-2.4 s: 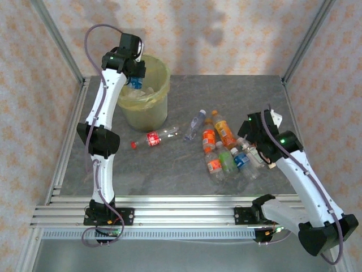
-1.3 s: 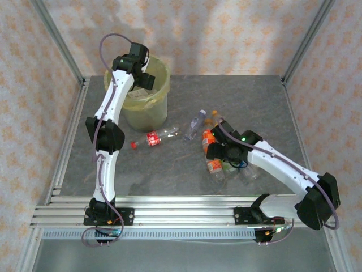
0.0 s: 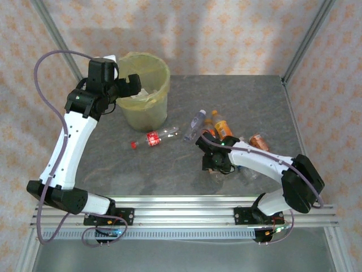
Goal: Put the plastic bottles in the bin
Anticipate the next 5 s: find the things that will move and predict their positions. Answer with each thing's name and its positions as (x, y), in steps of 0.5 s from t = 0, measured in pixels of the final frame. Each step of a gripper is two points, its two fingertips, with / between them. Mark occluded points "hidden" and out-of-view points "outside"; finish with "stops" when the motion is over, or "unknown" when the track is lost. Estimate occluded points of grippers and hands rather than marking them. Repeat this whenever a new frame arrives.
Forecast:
clear orange-label bottle with red-orange cap: (214, 165) (213, 165) (210, 164) (205, 161) (194, 140) (179, 120) (175, 117) (175, 116) (166, 102) (144, 76) (131, 74)
robot's left gripper: (110, 84)/(134, 80) (112, 84)/(136, 79) (113, 86)/(136, 80) (113, 86)/(136, 80) (125, 85)/(146, 80) (156, 94)/(172, 94) (168, 98)/(180, 99) (174, 98)/(177, 98) (161, 78)/(166, 78) (131, 51)/(137, 51) (124, 56)/(130, 57)
robot's right gripper: (208, 166)/(221, 167) (206, 168)/(219, 169) (205, 173)/(219, 173) (199, 170)/(209, 169) (192, 150)/(201, 147) (175, 130)/(184, 125) (168, 126)/(177, 122) (169, 125)/(179, 121) (170, 122)/(190, 115) (193, 116)/(217, 115) (199, 116)/(224, 116)

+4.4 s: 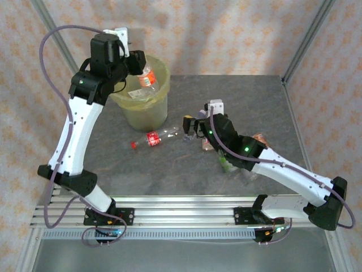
clear orange-label bottle with red-orange cap: (147, 77) (132, 73) (127, 82) (131, 92) (134, 93) (139, 95) stops
green-label bottle: (227, 159) (227, 159) (227, 159) (227, 159) (227, 159) (227, 159) (227, 159) (226, 160) (224, 160) (221, 160) (217, 148)
robot's left gripper: (135, 56)/(141, 55) (124, 51)/(130, 52) (123, 64)/(128, 65) (129, 78)/(133, 79) (124, 81)/(136, 86) (116, 73)/(133, 78) (106, 76)/(132, 76) (108, 88)/(132, 83) (111, 87)/(134, 80) stops
robot's right gripper: (188, 117)/(212, 114) (199, 115)/(223, 116) (207, 115)/(231, 117) (219, 120)/(243, 125) (224, 139)/(246, 144) (221, 150)/(243, 154) (219, 156)/(240, 158) (217, 160)/(236, 162) (215, 164)/(233, 166) (213, 167)/(228, 167) (213, 163)/(223, 163)

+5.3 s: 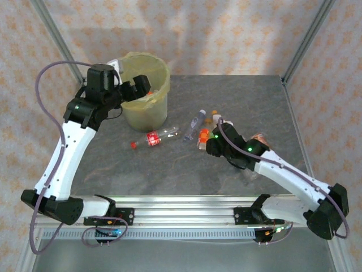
green-label bottle: (215, 135) (202, 115) (191, 108) (186, 105) (184, 102) (168, 90) (141, 71) (129, 80) (131, 84) (133, 87) (135, 90)
robot's left gripper: (125, 89)/(145, 82) (160, 94)/(179, 92) (175, 90)/(191, 91) (185, 88)/(194, 89) (185, 86)/(190, 86) (162, 54)/(167, 54) (132, 46)/(138, 45) (124, 58)/(130, 59) (128, 72)/(137, 73) (125, 73)/(140, 75) (117, 71)/(140, 70)
robot's right gripper: (211, 145)/(220, 145) (195, 123)/(204, 122) (182, 119)/(189, 117) (178, 119)/(186, 117) (174, 118)/(190, 115) (198, 112)/(219, 113) (242, 114)/(264, 124) (261, 127)/(283, 141) (256, 144)/(276, 157) (250, 147)/(269, 160) (246, 152)/(264, 165)

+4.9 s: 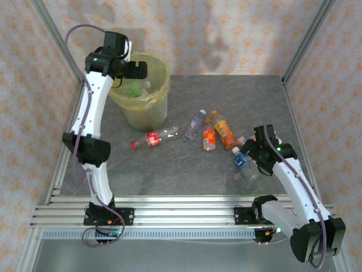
large blue-label bottle: (245, 164) (245, 164) (243, 165) (240, 166) (238, 167) (237, 167) (236, 166) (234, 156) (233, 146) (252, 148) (278, 153)
brown-label bottle with cream cap: (264, 149) (264, 149) (264, 149) (265, 149) (266, 149) (268, 148) (272, 147) (280, 146) (287, 146) hidden hidden
robot's left gripper: (120, 71)/(142, 71) (126, 78)/(149, 77) (137, 84)/(160, 83) stops
robot's right gripper: (248, 150)/(266, 163) (244, 153)/(262, 166) (239, 156)/(255, 168) (234, 161)/(247, 172) (230, 167)/(242, 176) (229, 168)/(240, 175) (228, 171)/(240, 176) (228, 160)/(238, 164) (225, 148)/(235, 151) (257, 136)/(266, 142) (291, 140)/(299, 148)

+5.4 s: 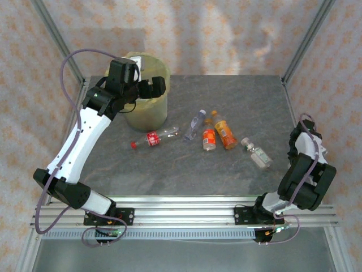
large blue-label bottle: (298, 157) (296, 156) (294, 155) (291, 145) (287, 136) (280, 122) (252, 111) (213, 110) (202, 106) (199, 105) (196, 102)
brown-label bottle with cream cap: hidden hidden hidden hidden hidden (280, 143) hidden hidden (286, 141) (291, 142) (292, 142)
robot's left gripper: (139, 85)/(161, 83) (138, 85)/(161, 83) (138, 85)/(160, 83) (137, 85)/(159, 83) (137, 85)/(159, 83) (134, 85)/(157, 82) (136, 84)/(159, 80) (159, 81)/(177, 78) (182, 83)/(196, 85) (191, 84)/(200, 85) (195, 83)/(198, 83)
robot's right gripper: (300, 164)/(307, 171) (294, 164)/(301, 171) (289, 159)/(295, 166) (278, 151)/(284, 159) (277, 133)/(282, 141) (269, 120)/(275, 128) (240, 114)/(247, 116) (202, 119)/(209, 115) (191, 115)/(198, 111) (190, 116)/(196, 111) (189, 114)/(205, 107)

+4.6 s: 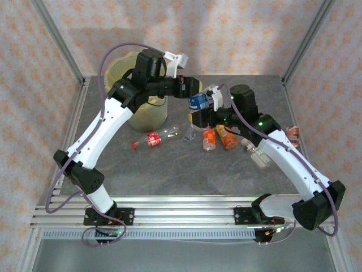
large blue-label bottle: (199, 105) (196, 101) (162, 77) (146, 74) (134, 76) (136, 88) (146, 83) (154, 83) (155, 86) stops
brown-label bottle with cream cap: (292, 142) (292, 142) hidden hidden (287, 142) (288, 142) (289, 142) (289, 142) (286, 141) (283, 139) (281, 136)
robot's left gripper: (193, 85)/(201, 86) (192, 80)/(195, 80) (152, 58)/(156, 58) (122, 42)/(126, 41) (121, 57)/(125, 57) (121, 64)/(132, 64) (119, 64)/(135, 64) (112, 60)/(135, 58) (109, 59)/(132, 55) stops
robot's right gripper: (189, 116)/(196, 112) (193, 113)/(210, 107) (246, 105)/(269, 112) (285, 125)/(304, 141) (295, 137)/(311, 155) (289, 141)/(306, 156) (285, 143)/(301, 157) (284, 142)/(300, 155) (282, 135)/(299, 147) (279, 135)/(291, 144) (276, 135)/(284, 141)

